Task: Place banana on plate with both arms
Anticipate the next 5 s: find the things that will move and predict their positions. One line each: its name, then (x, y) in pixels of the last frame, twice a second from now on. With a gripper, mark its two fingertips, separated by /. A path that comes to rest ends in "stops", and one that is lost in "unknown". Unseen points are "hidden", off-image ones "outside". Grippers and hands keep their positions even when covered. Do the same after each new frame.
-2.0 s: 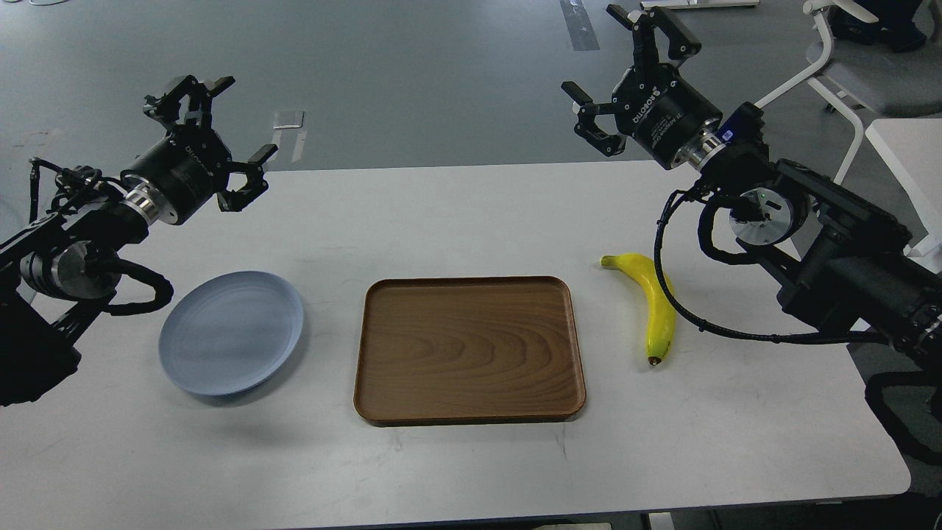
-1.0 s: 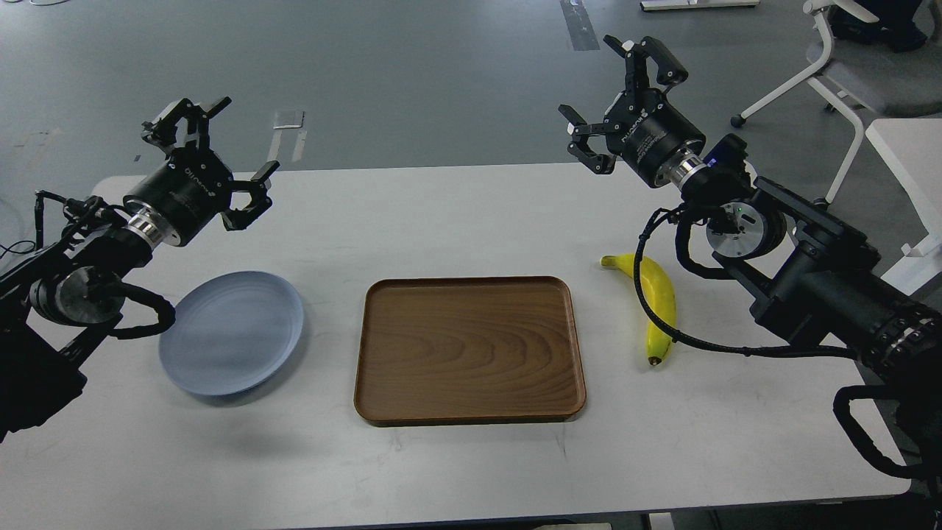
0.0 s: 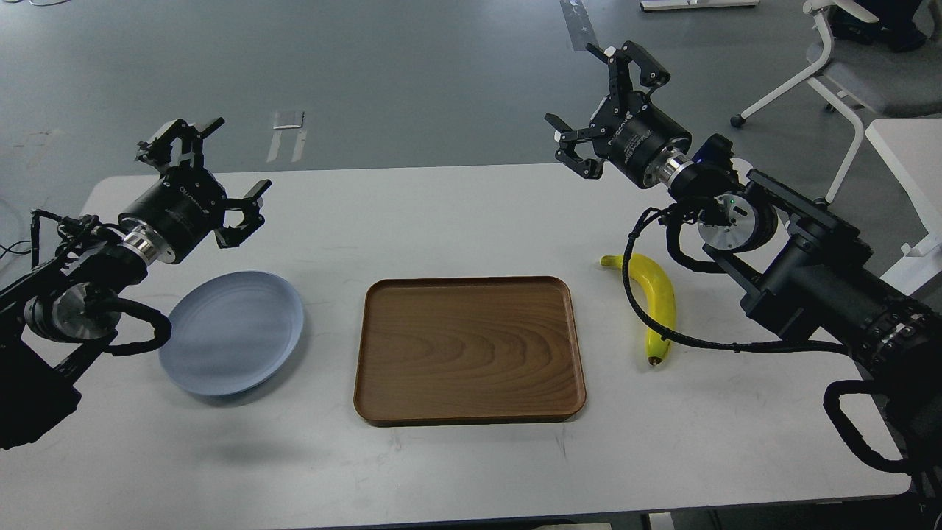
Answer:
light blue plate: (233, 333) (233, 333) (233, 333) (233, 333) (233, 333) (233, 333) (233, 333) (229, 335) (232, 307) (294, 288) (397, 302)
robot's left gripper: (216, 126)/(261, 181) (199, 121)/(247, 175) (186, 176)/(148, 194) (154, 321)/(98, 312) (156, 318)/(110, 321) (165, 324)/(128, 327) (177, 322)/(151, 324) (167, 328)/(167, 328) (174, 309)/(174, 309) (228, 220)/(228, 220) (402, 236)/(402, 236)
robot's right gripper: (594, 50)/(554, 113) (595, 53)/(554, 115) (610, 54)/(567, 114) (632, 60)/(584, 117) (637, 66)/(590, 121) (641, 73)/(595, 128) (644, 82)/(599, 136) (646, 85)/(601, 138) (651, 88)/(607, 141) (665, 84)/(620, 137) (692, 54)/(642, 108)

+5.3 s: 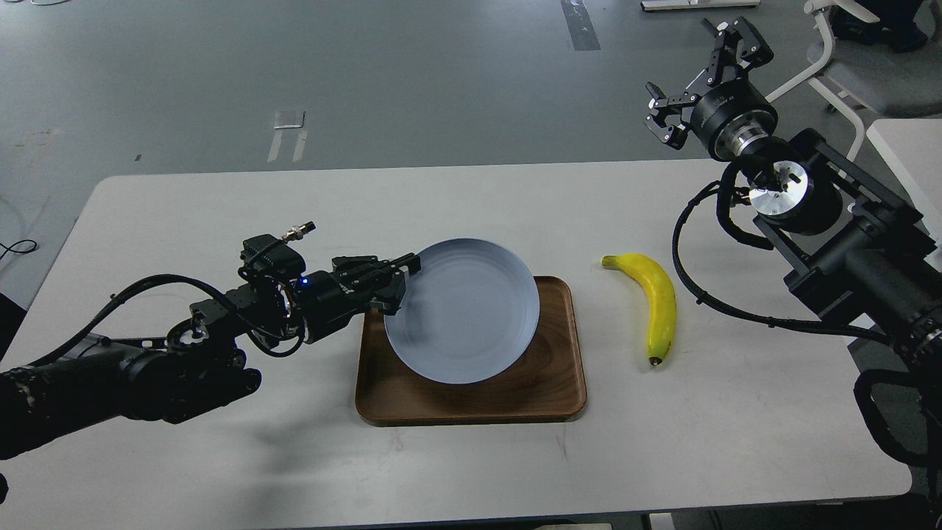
light blue plate: (462, 311) (467, 338) (469, 344) stops
yellow banana: (652, 300) (652, 300) (652, 300) (652, 300) (652, 300) (652, 300) (652, 300) (656, 300) (656, 284) (545, 296) (499, 323)
robot's left gripper: (421, 272)/(421, 272) (439, 297)/(423, 286) (436, 261)/(396, 246) (286, 15)/(291, 76) (256, 17)/(283, 86) (257, 35)/(282, 102) (252, 55)/(276, 120) (246, 68)/(270, 131) (244, 71)/(268, 134) (241, 75)/(266, 137) (222, 73)/(248, 136)
robot's right gripper: (710, 27)/(656, 83) (727, 25)/(672, 81) (746, 31)/(692, 87) (756, 5)/(735, 73) (774, 108)/(805, 148) (713, 227)/(760, 244) (664, 272)/(713, 279) (652, 284)/(682, 287) (667, 284)/(667, 284) (537, 283)/(537, 283) (504, 321)/(504, 321)

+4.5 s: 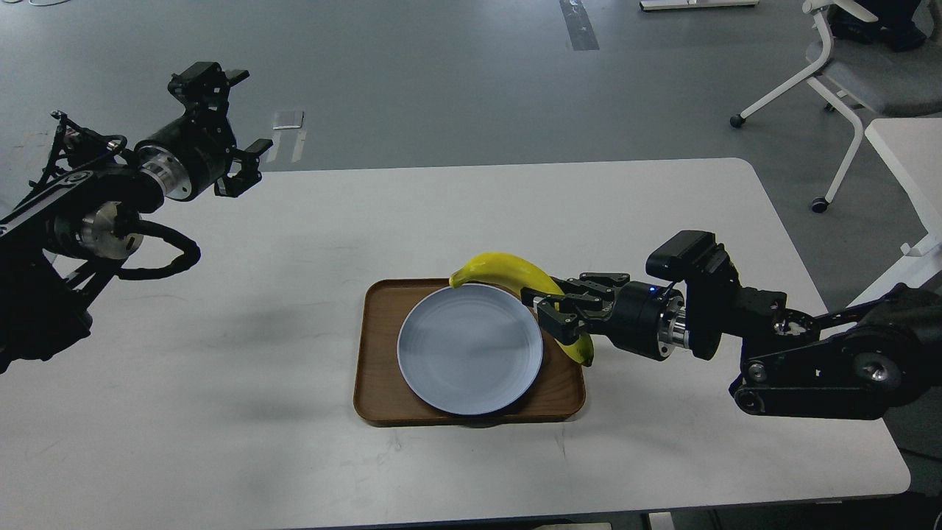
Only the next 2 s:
yellow banana: (534, 297) (496, 325) (491, 328) stops
robot's left gripper: (239, 74)/(263, 137) (221, 73)/(246, 136) (218, 80)/(243, 143) (213, 74)/(240, 137) (219, 59)/(254, 121)
robot's right gripper: (536, 290)/(536, 290) (500, 323)/(500, 323) (488, 311)/(530, 290) (517, 123)/(560, 144) (571, 2)/(565, 73)

